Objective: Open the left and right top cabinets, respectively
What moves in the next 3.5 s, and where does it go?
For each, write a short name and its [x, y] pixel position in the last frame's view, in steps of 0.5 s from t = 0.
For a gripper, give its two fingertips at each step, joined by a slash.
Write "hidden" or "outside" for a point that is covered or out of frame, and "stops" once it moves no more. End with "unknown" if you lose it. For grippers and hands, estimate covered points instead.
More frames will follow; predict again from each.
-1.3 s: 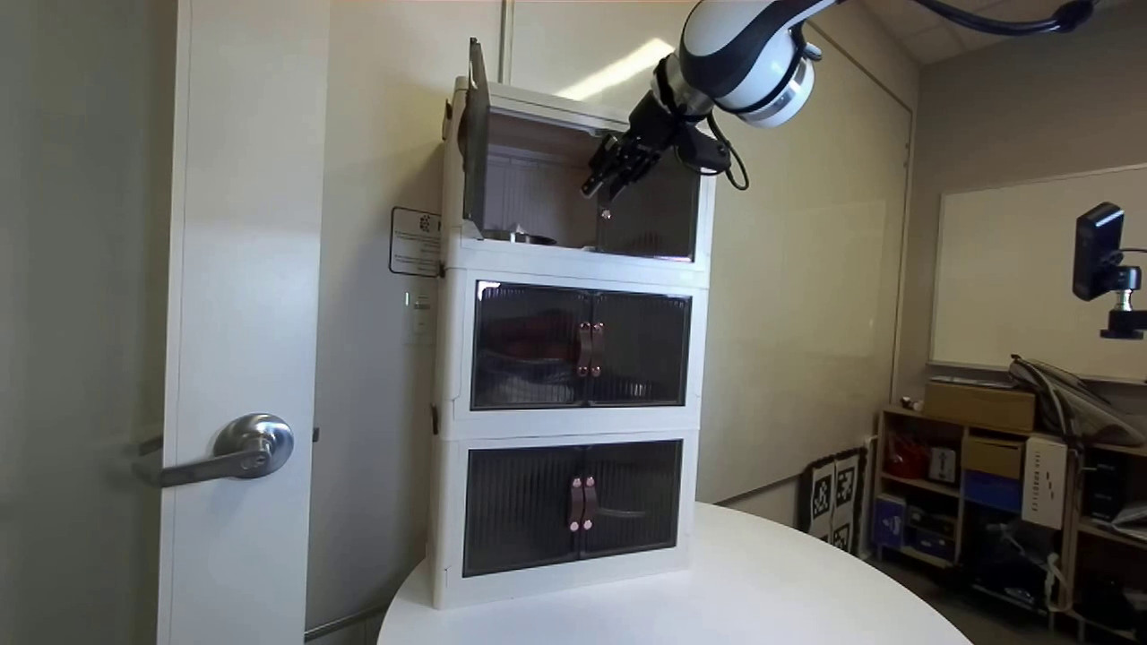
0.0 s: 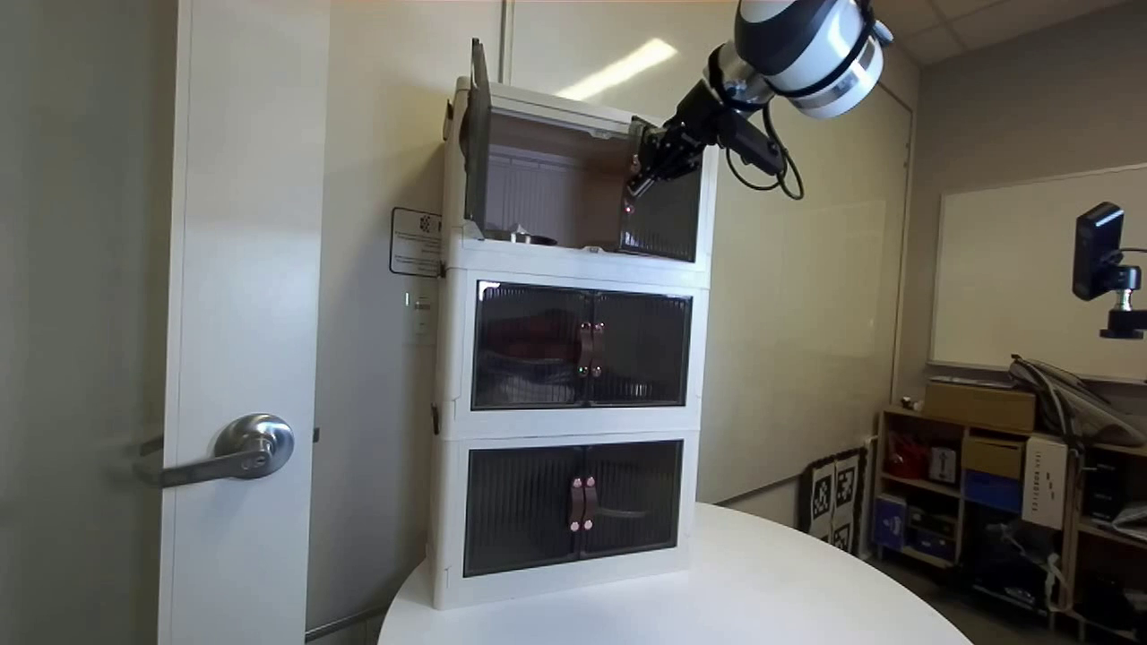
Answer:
dark translucent ribbed cabinet door: [661, 192] [698, 189] [740, 186] [739, 186] [738, 186] [735, 186] [730, 185] [726, 185]
gripper: [632, 191]/[631, 191] [703, 185]/[702, 185] [777, 184]/[775, 184] [835, 157]/[803, 151] [800, 126]/[748, 101] [699, 77]/[659, 40] [607, 5]/outside outside

